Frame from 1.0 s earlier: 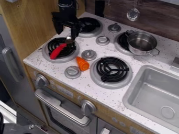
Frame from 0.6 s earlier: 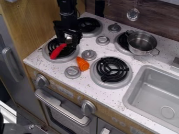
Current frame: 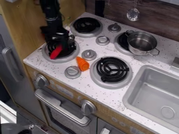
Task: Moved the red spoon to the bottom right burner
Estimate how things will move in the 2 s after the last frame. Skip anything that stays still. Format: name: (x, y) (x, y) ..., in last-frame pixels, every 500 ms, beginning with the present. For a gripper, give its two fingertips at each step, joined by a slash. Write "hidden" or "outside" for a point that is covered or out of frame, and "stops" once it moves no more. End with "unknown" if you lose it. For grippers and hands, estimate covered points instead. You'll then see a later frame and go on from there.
red-handled metal spoon: (62, 47) (57, 47) (56, 46) (77, 56) (97, 65)
black robot gripper: (50, 46)/(65, 51) (51, 50)/(59, 52) (51, 50)/(58, 52) (72, 59)/(78, 61) (92, 68)/(99, 70)

